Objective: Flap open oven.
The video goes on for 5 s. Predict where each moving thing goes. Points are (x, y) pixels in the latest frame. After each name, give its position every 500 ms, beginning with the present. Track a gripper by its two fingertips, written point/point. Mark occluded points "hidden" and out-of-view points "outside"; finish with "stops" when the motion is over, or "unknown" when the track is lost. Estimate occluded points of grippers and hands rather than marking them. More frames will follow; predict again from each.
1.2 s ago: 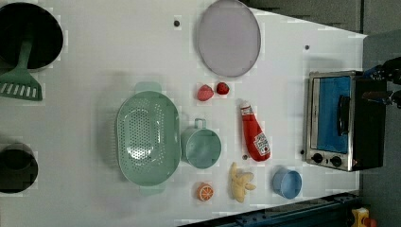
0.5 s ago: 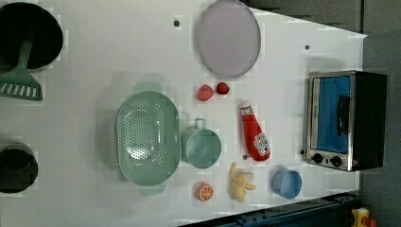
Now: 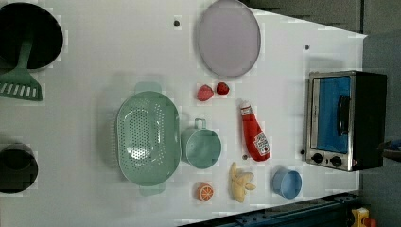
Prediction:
blue toaster oven door: (333, 115) (333, 115) (333, 115) (333, 115) (333, 115) (333, 115) (333, 115) (328, 114) (323, 114) (318, 113) (302, 113)
black robot gripper: (383, 154)/(378, 147) (372, 148)/(368, 143) (373, 135)/(370, 131) (369, 127)/(367, 123) (354, 123)/(352, 120) (349, 122)/(348, 119) (344, 121)/(343, 117) (335, 120)/(334, 116) (325, 119)/(324, 115) (315, 118)/(313, 113) (287, 118)/(286, 113)

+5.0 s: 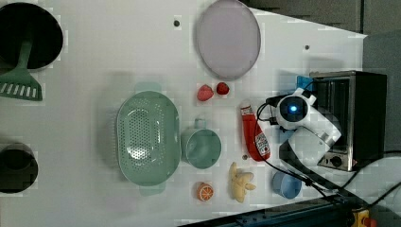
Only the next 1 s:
black robot gripper: (288, 118)/(286, 113) (280, 117)/(278, 113) (281, 119)/(279, 108)

